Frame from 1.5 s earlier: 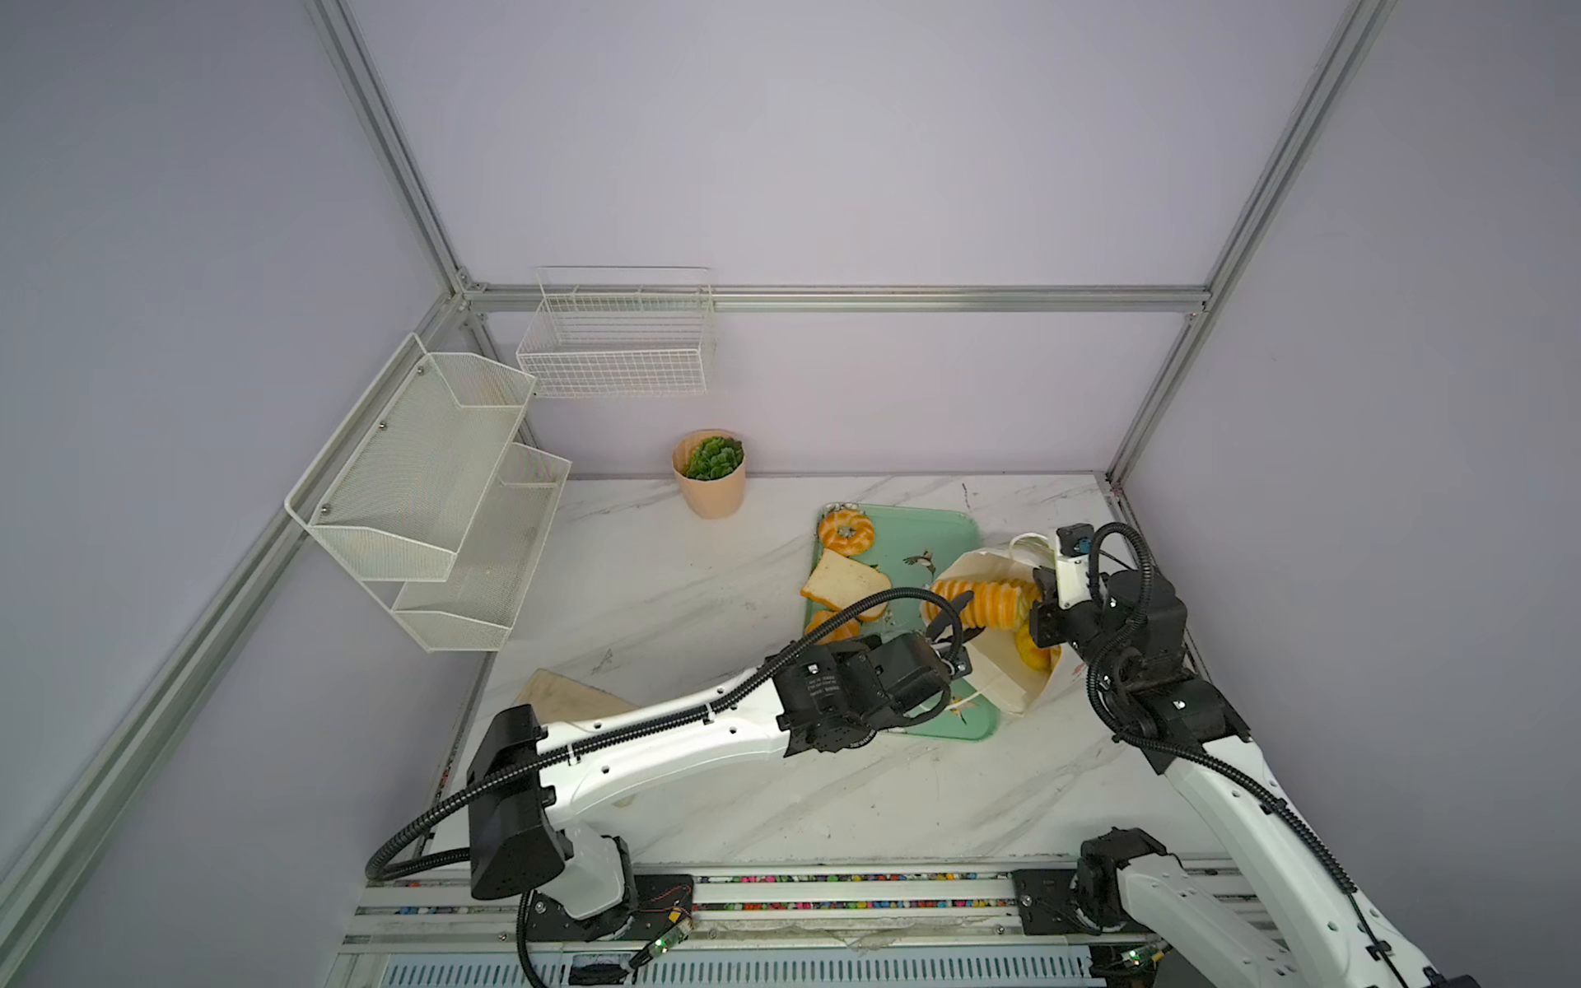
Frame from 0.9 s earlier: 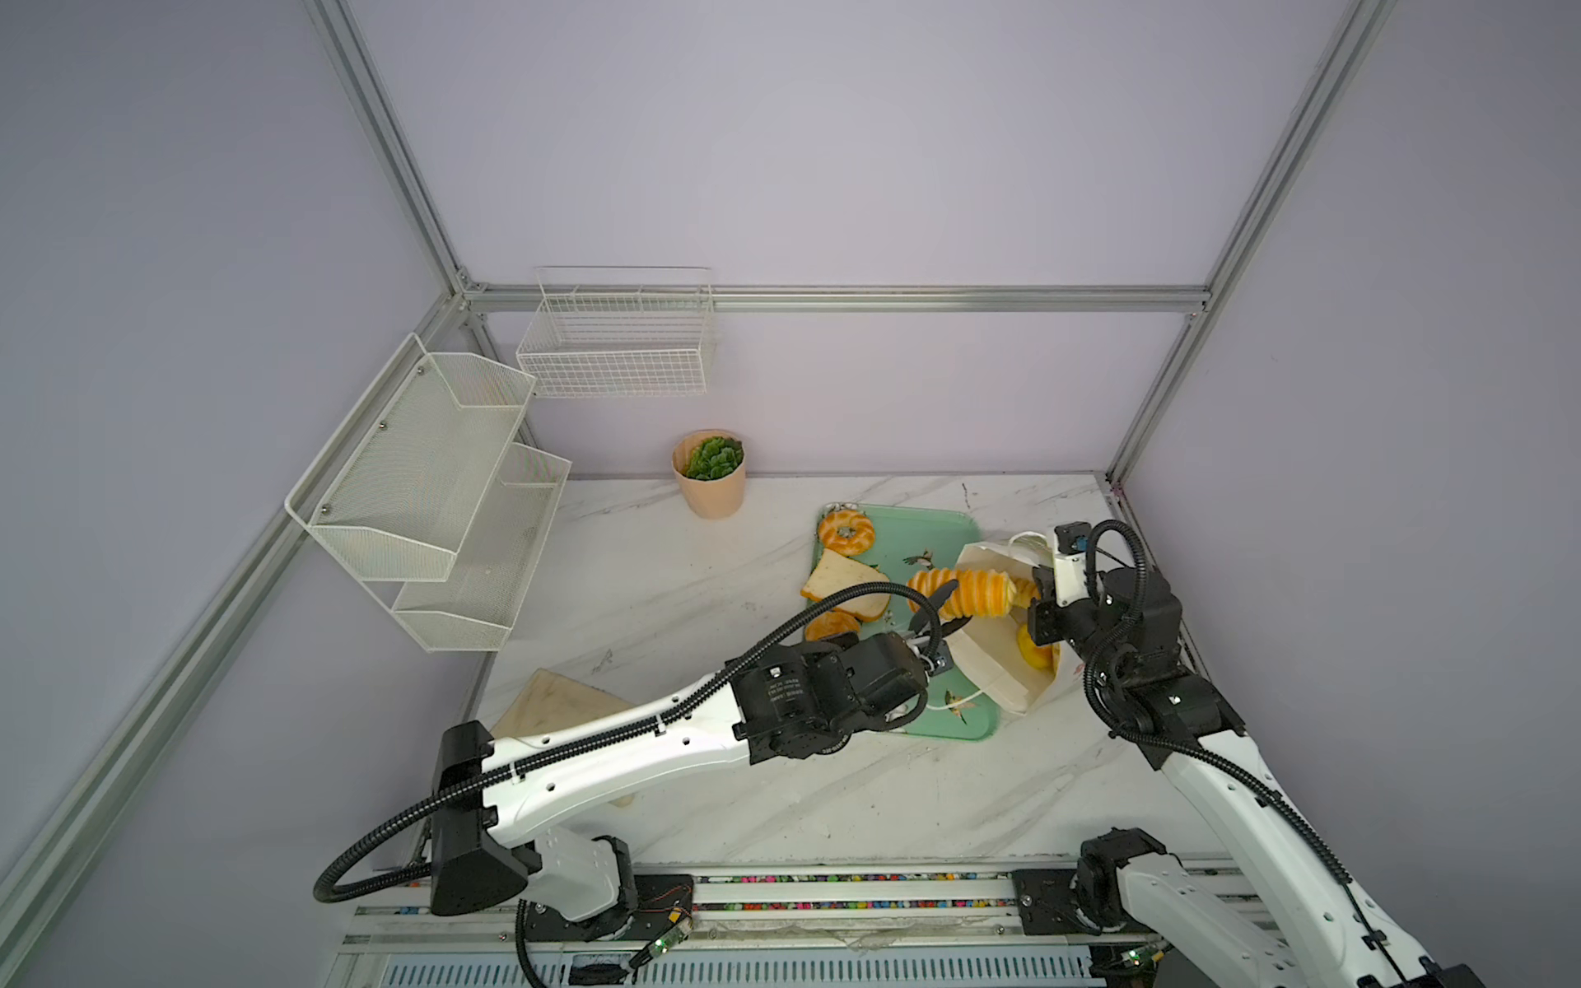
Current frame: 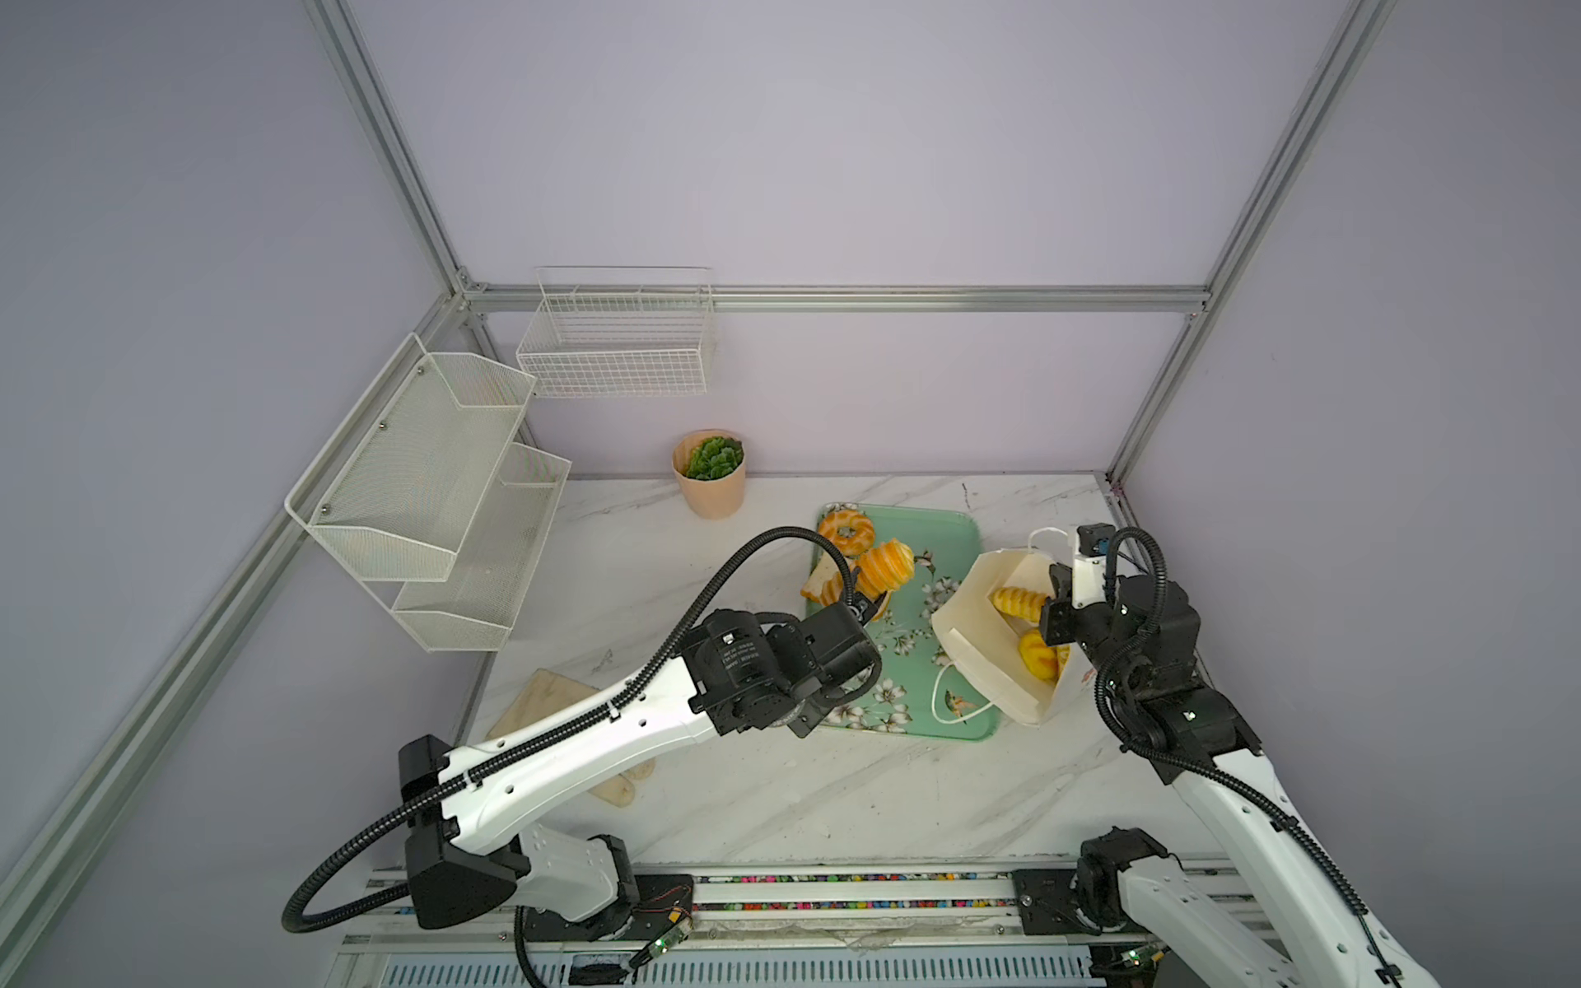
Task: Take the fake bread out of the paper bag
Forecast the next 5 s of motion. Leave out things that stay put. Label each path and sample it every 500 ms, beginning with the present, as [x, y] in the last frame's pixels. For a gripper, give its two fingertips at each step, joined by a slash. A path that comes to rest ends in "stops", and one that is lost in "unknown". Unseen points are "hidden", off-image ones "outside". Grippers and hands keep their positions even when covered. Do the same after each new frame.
paper bag: [1008, 635] [1008, 635] [1008, 635] [1010, 635] [1010, 635] [1010, 635] [1008, 640] [1022, 654] [1028, 665] stops
ridged orange bread loaf: [872, 573] hidden hidden hidden hidden [857, 689] [857, 689] hidden hidden [857, 689] [857, 689]
robot's left gripper: [797, 667]/[810, 681] [804, 715]/[817, 727] [805, 733]/[817, 746] [802, 731]/[813, 745] [801, 728]/[812, 742] [795, 718]/[816, 745] [794, 710]/[807, 726] [870, 680]/[881, 697] [949, 704]/[962, 727] [963, 683]/[985, 707] [962, 683]/[980, 714]
robot's right gripper: [1053, 568]/[1054, 568] [1059, 567]/[1059, 567] [1059, 567]/[1060, 567] [1062, 567]/[1063, 567] [1061, 567]/[1062, 567] [1061, 567]/[1062, 567] [1064, 571]/[1065, 571] [1062, 600]/[1063, 600] stops

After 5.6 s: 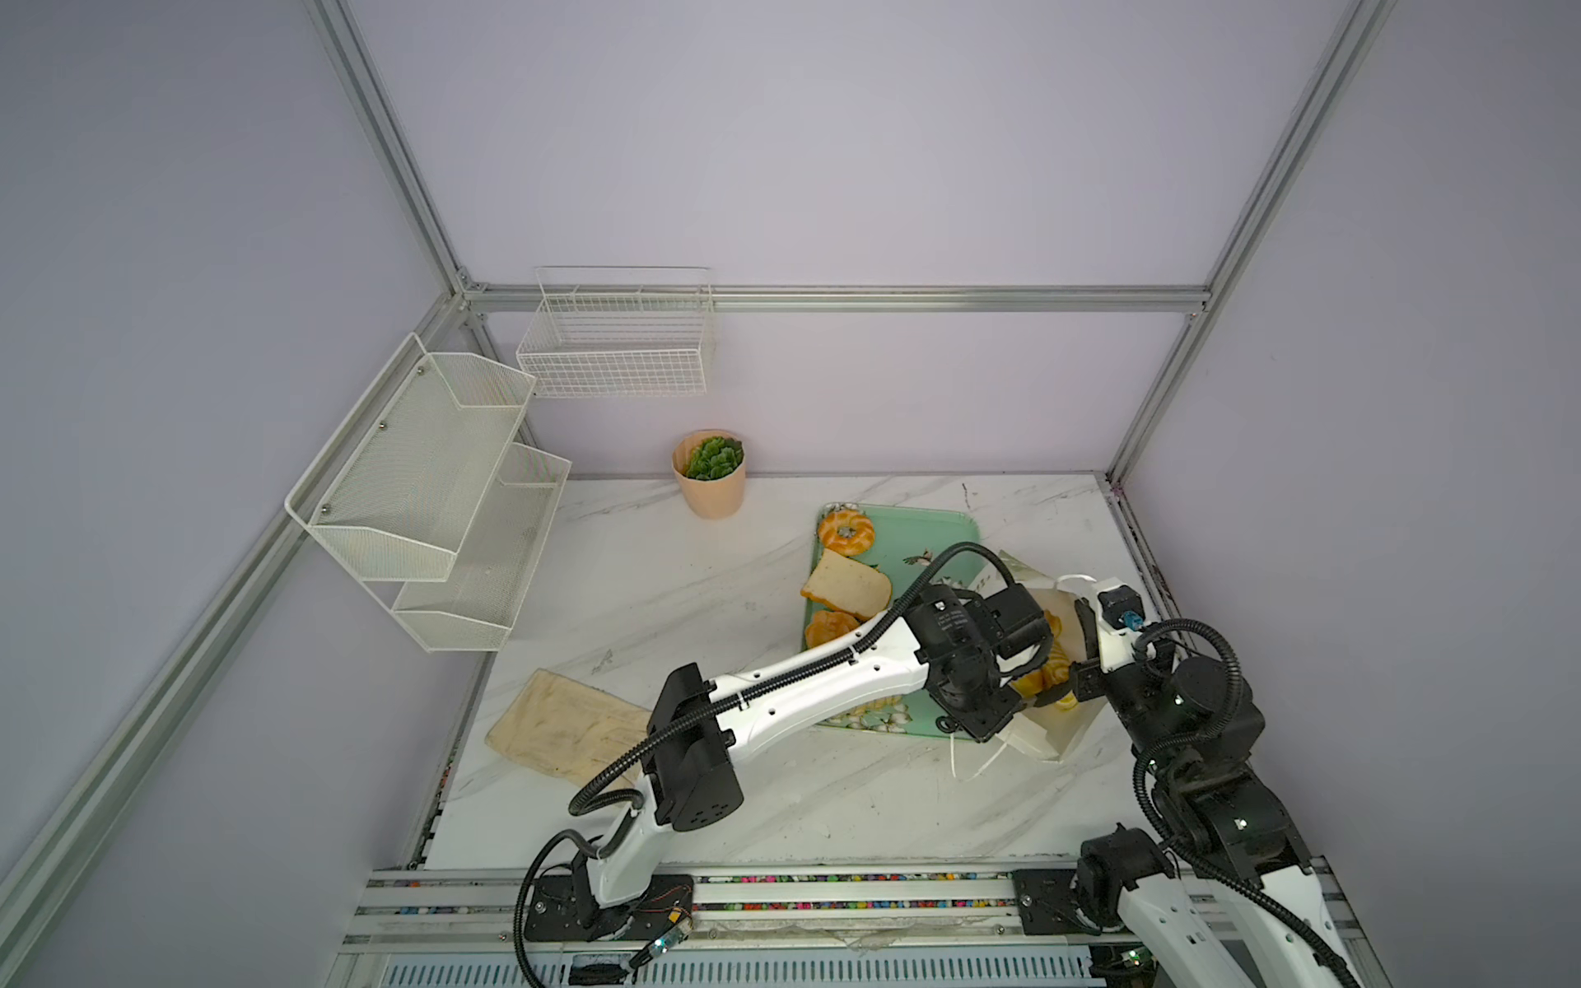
paper bag: [1035, 662] [1037, 652] [1037, 642] [1035, 638] [1033, 637] [1033, 637] [1033, 636] [1029, 628] [1023, 618] [1017, 607] [1018, 602]
ridged orange bread loaf: [1065, 674] [1067, 662] [1062, 652] [1027, 627] [1016, 624] [1013, 629] [1013, 638] [1008, 623] [1000, 591] [992, 560] [968, 534]
yellow croissant: [1030, 674] hidden hidden [1020, 637] [1020, 641] [1020, 644] [1014, 651] [1009, 645] [1006, 629] [1004, 613] [1006, 609]
striped yellow bread roll: [1037, 632] [1055, 627] [1055, 617] [1038, 611] [1033, 610] [1033, 610] [1036, 615] [1036, 613] [1035, 606] stops
robot's left gripper: [974, 710]/[995, 729] [995, 723]/[1020, 734] [998, 716]/[1014, 723] [980, 659]/[996, 665] [953, 671]/[974, 680] [950, 669]/[979, 684] [949, 694]/[973, 709] [939, 698]/[953, 709] [924, 664]/[938, 674] [909, 629]/[922, 639] [876, 597]/[890, 606]
robot's right gripper: [1078, 603]/[1079, 602] [1079, 602]/[1080, 602] [1080, 603]/[1081, 603] [1080, 597]/[1081, 597] [1077, 596]/[1078, 596] [1076, 596]/[1077, 596] [1071, 595]/[1072, 595] [1068, 594]/[1070, 593] [1069, 590]/[1070, 589] [1072, 576]/[1073, 576] [1071, 563]/[1072, 563]

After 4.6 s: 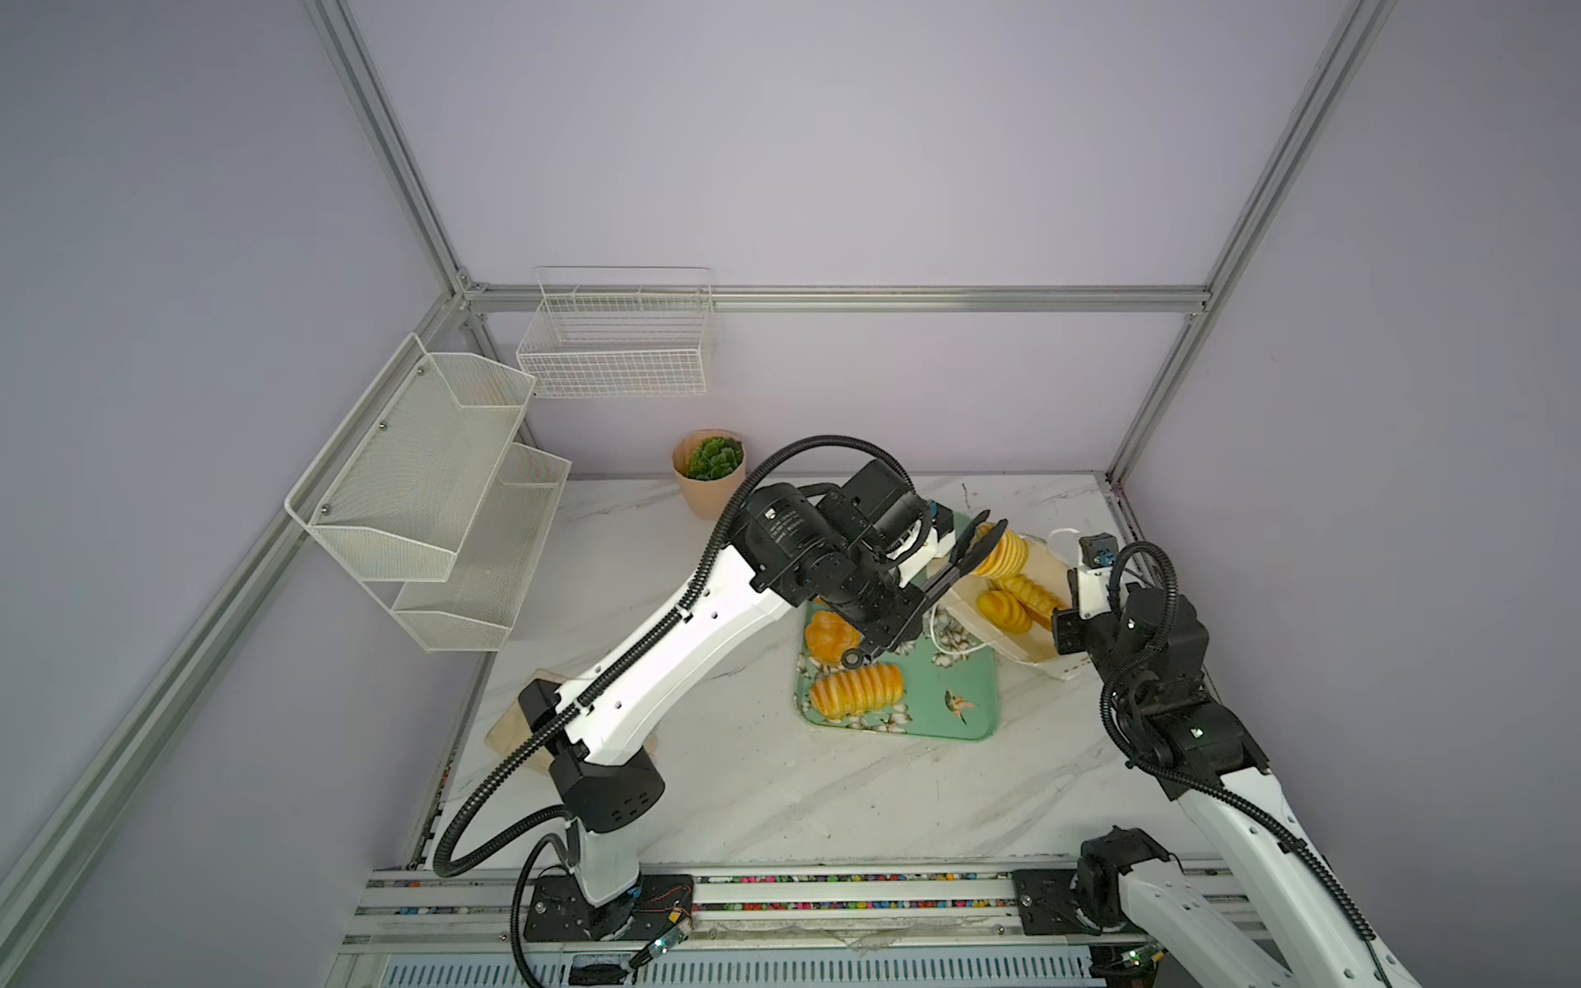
ridged orange bread loaf: [991, 553] [962, 529] [934, 504] [919, 506] [924, 537] [926, 527] [916, 524] stops
robot's left gripper: [904, 622]/[918, 632] [867, 592]/[881, 601] [845, 575]/[858, 578] [867, 573]/[878, 573] [884, 592]/[894, 591] [884, 576]/[893, 574] [870, 572]/[878, 569] [858, 568]/[870, 564] [845, 563]/[859, 558] [835, 548]/[849, 545] [825, 514]/[837, 514]
robot's right gripper: [1072, 573]/[1073, 573] [1072, 561]/[1073, 561] [1084, 558]/[1086, 558] [1102, 552]/[1103, 552] [1111, 548]/[1112, 547] [1109, 546]/[1111, 546] [1109, 546]/[1111, 546] [1109, 546]/[1110, 546] [1109, 546]/[1110, 546] [1108, 548]/[1110, 548] [1094, 560]/[1095, 560]

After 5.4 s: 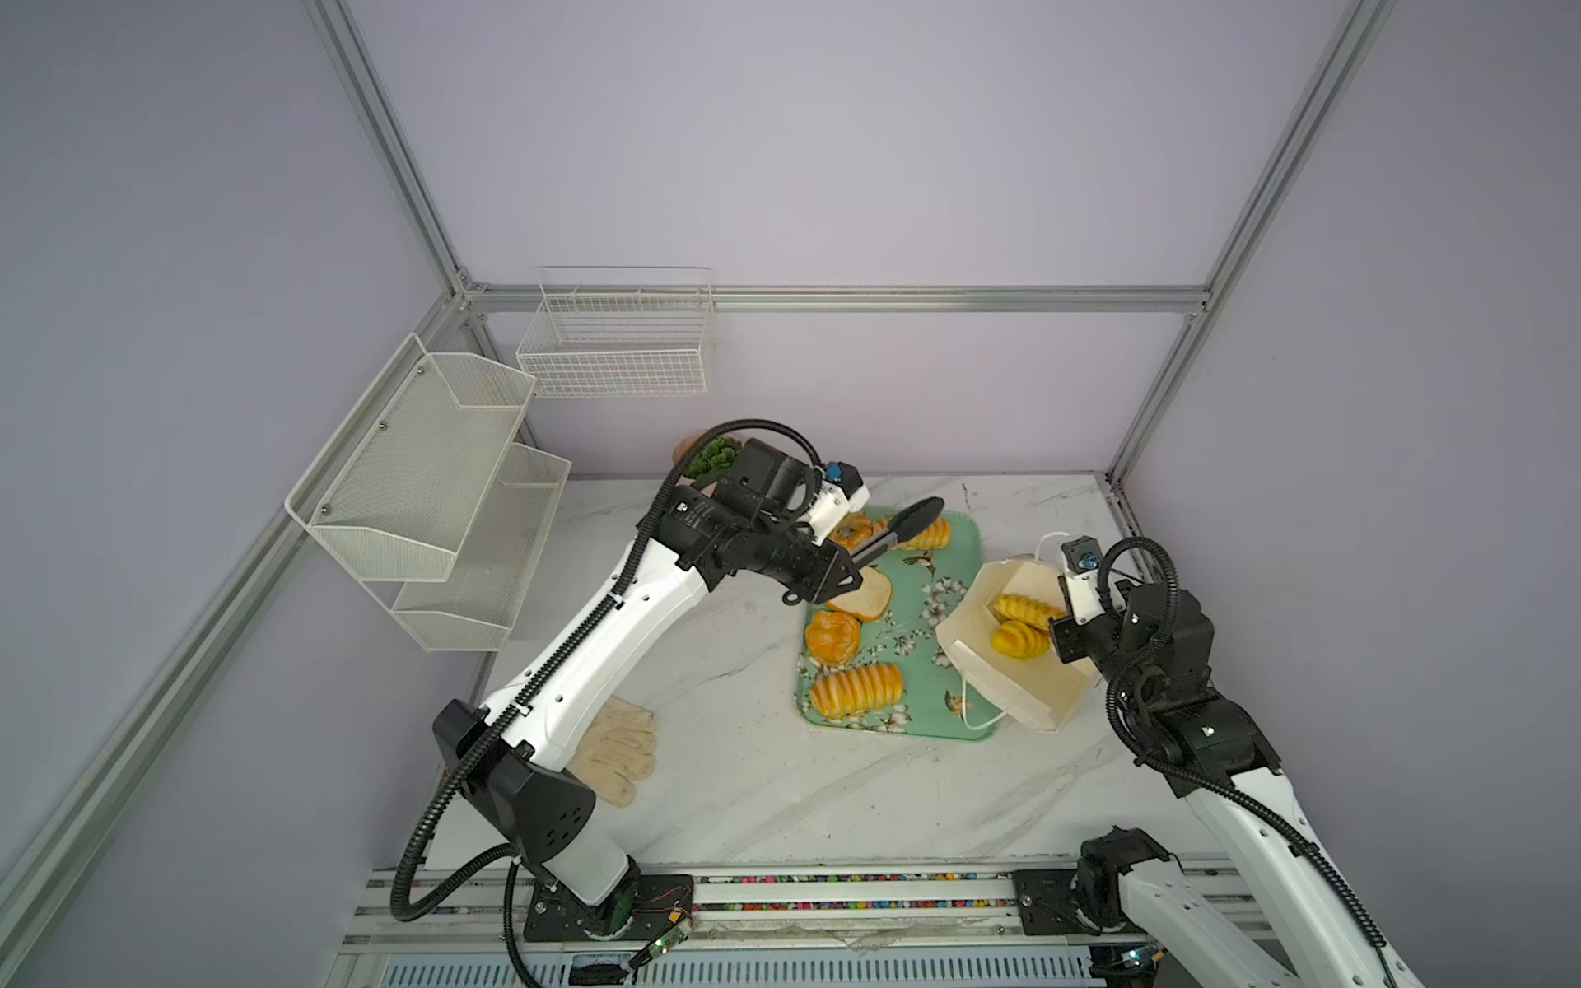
yellow croissant: [1018, 640] [1018, 644] [1018, 645] [1014, 643] [1011, 638] [1010, 635] [1010, 637] [1006, 612] [1007, 581] [979, 545] [944, 506]
robot's left gripper: [848, 576]/[860, 583] [876, 683]/[885, 699] [921, 666]/[930, 682] [939, 661]/[951, 674] [943, 648]/[963, 666] [938, 661]/[961, 682] [934, 676]/[953, 693] [939, 664]/[949, 674] [917, 633]/[928, 646] [879, 646]/[888, 661] [804, 623]/[815, 639]

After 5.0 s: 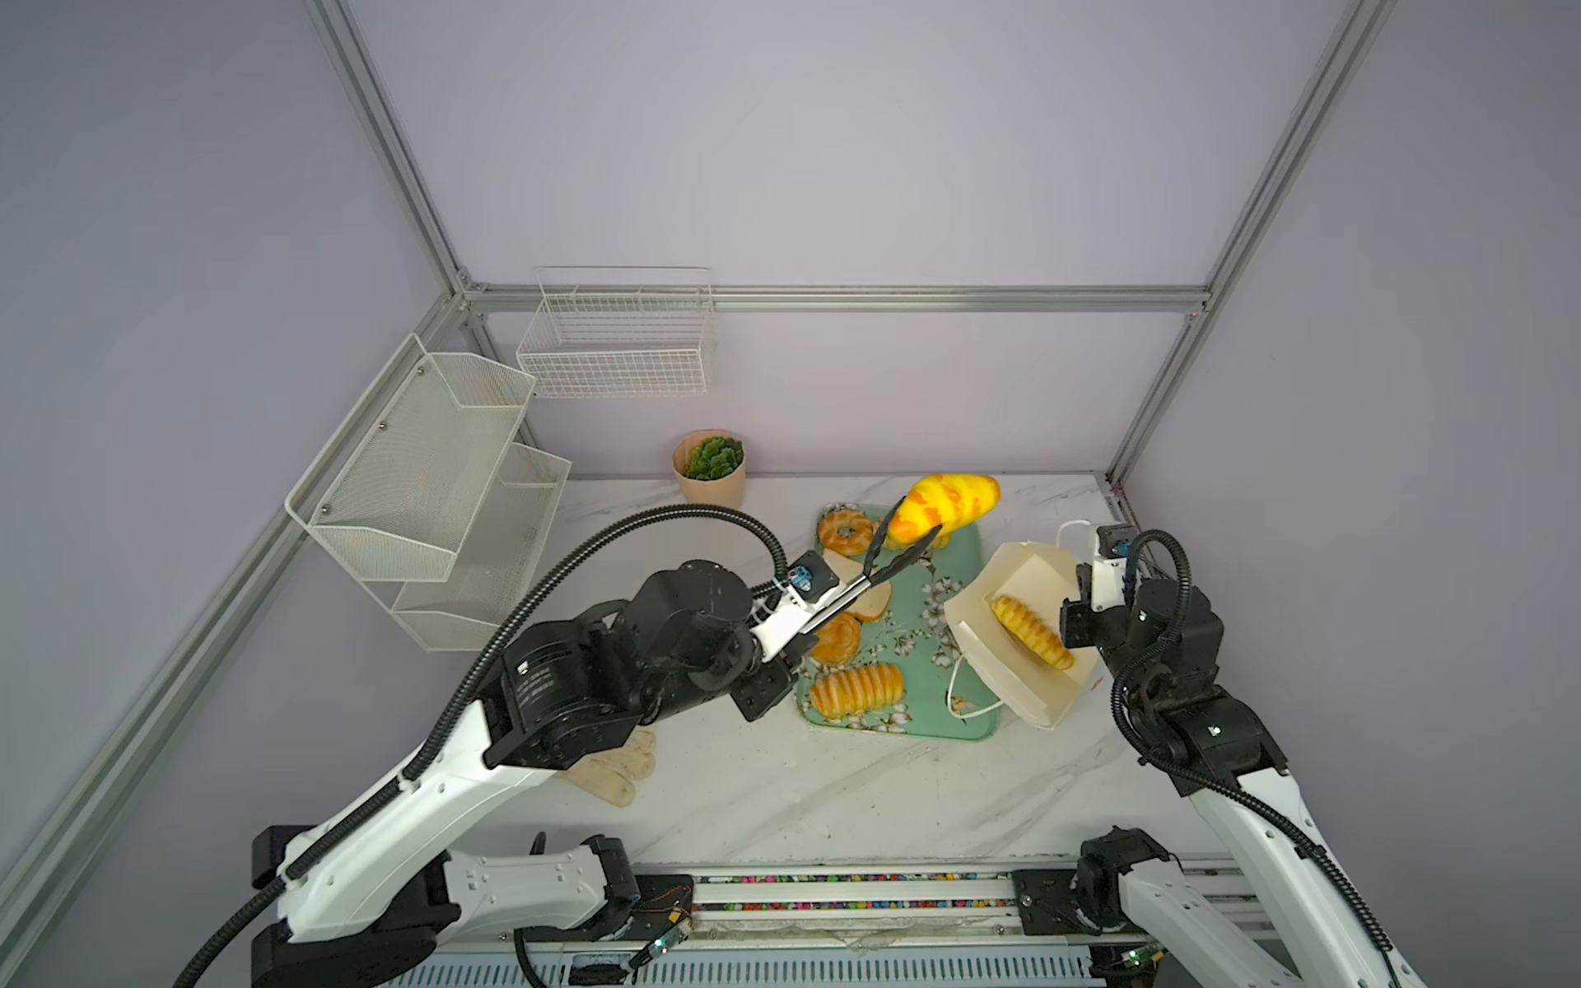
paper bag: [1020, 632] [1020, 620] [1035, 617] [1052, 600] [1043, 600] [1033, 603] [1025, 610] [1011, 622] [1009, 629] stops
yellow croissant: [944, 506] [862, 506] [907, 576] [936, 576] [939, 568] [941, 566] [941, 566] [941, 566] [941, 566] hidden hidden
striped yellow bread roll: [1033, 632] [1025, 622] [1037, 617] [1052, 605] [1043, 610] [1037, 613] [1030, 620] [1024, 624] stops
robot's left gripper: [804, 623]/[815, 639] [777, 617]/[790, 627] [829, 646]/[839, 654] [863, 628]/[872, 636] [871, 613]/[880, 620] [858, 609]/[874, 623] [851, 594]/[867, 609] [839, 552]/[853, 565] [862, 615]/[873, 635] [890, 654]/[898, 674] [935, 654]/[948, 672]
robot's right gripper: [1081, 568]/[1082, 567] [1087, 561]/[1088, 561] [1101, 551]/[1102, 551] [1118, 534]/[1119, 533] [1109, 535]/[1110, 534] [1103, 540]/[1104, 539] [1096, 544]/[1097, 544] [1068, 566]/[1069, 566] [1057, 584]/[1058, 584] stops

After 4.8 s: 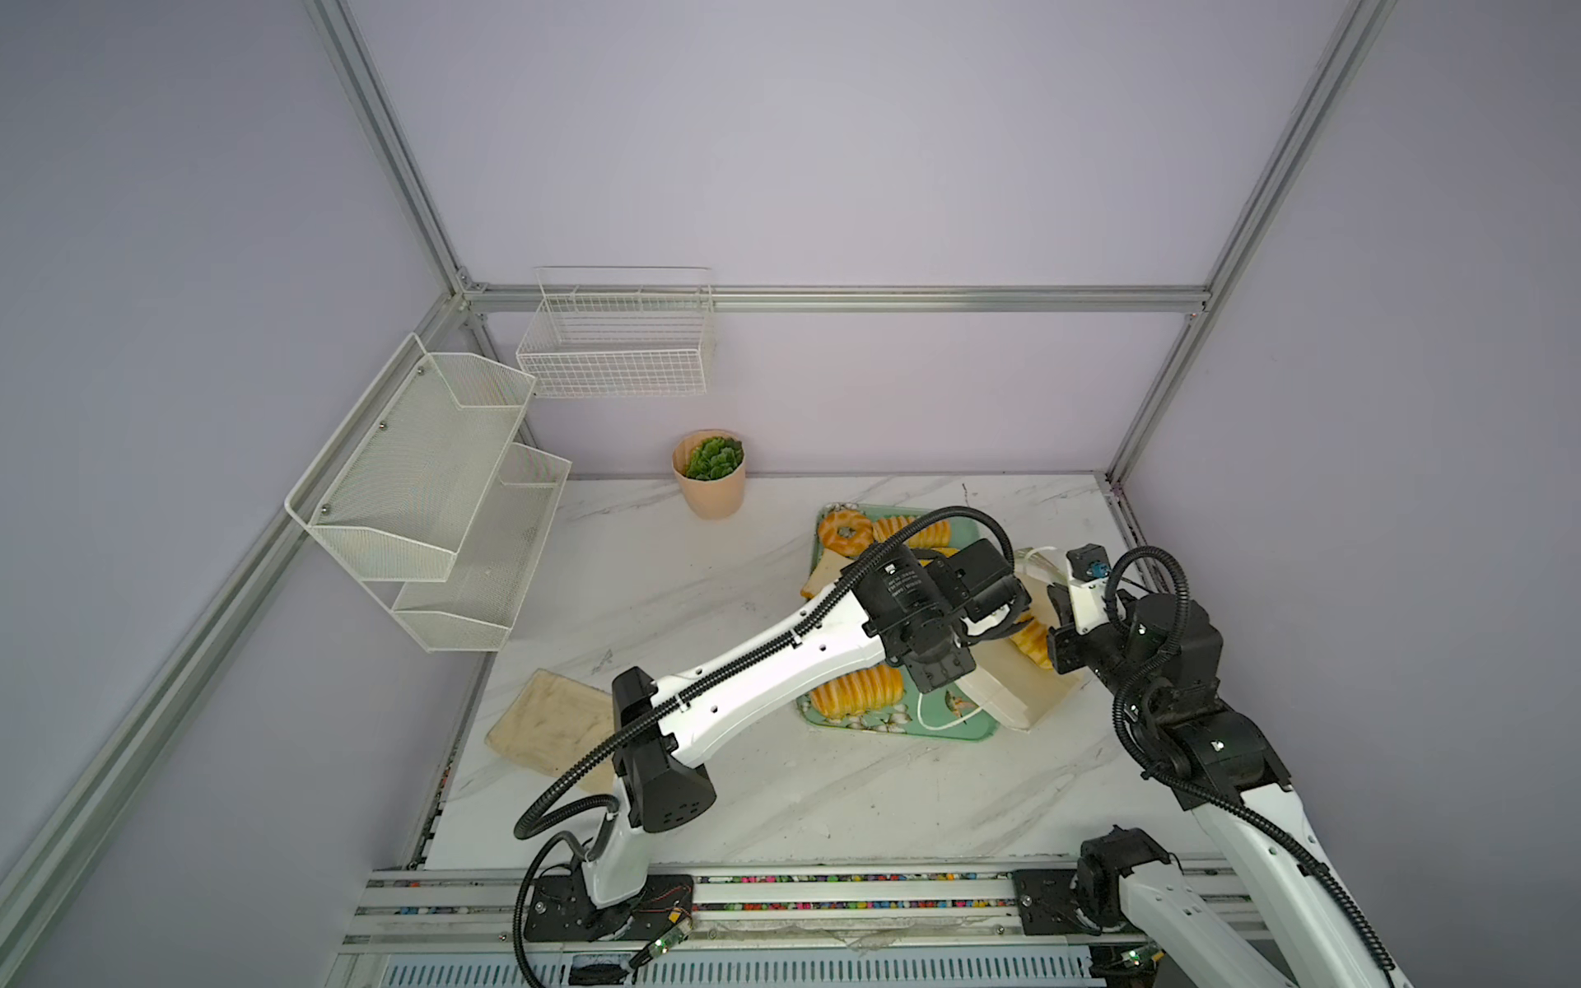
paper bag: [1015, 640] [1013, 640] [1013, 640] [1010, 640] [1006, 638] [1001, 635] [995, 628] [992, 625] [993, 621] [997, 616] [994, 605]
striped yellow bread roll: [1028, 635] [1025, 630] [1025, 630] [1023, 627] [1021, 627] [1019, 627] [1018, 624] [1015, 620] [1014, 617] [1015, 617] [1003, 603]
robot's left gripper: [930, 642]/[941, 662] [935, 656]/[950, 671] [941, 655]/[959, 668] [955, 668]/[972, 676] [991, 681]/[1008, 680] [993, 659]/[1013, 652] [985, 674]/[1007, 665] [993, 667]/[1017, 656] [995, 653]/[1019, 641] [1000, 646]/[1013, 641] [952, 642]/[965, 637]
robot's right gripper: [1049, 589]/[1050, 588] [1045, 587]/[1046, 587] [1046, 586]/[1047, 586] [1039, 583]/[1040, 583] [1037, 581]/[1038, 581] [1037, 582]/[1038, 582] [1033, 582]/[1034, 582] [1021, 585]/[1022, 584] [1012, 593]/[1013, 593] [1014, 599]/[1015, 599] [1032, 594]/[1033, 593]

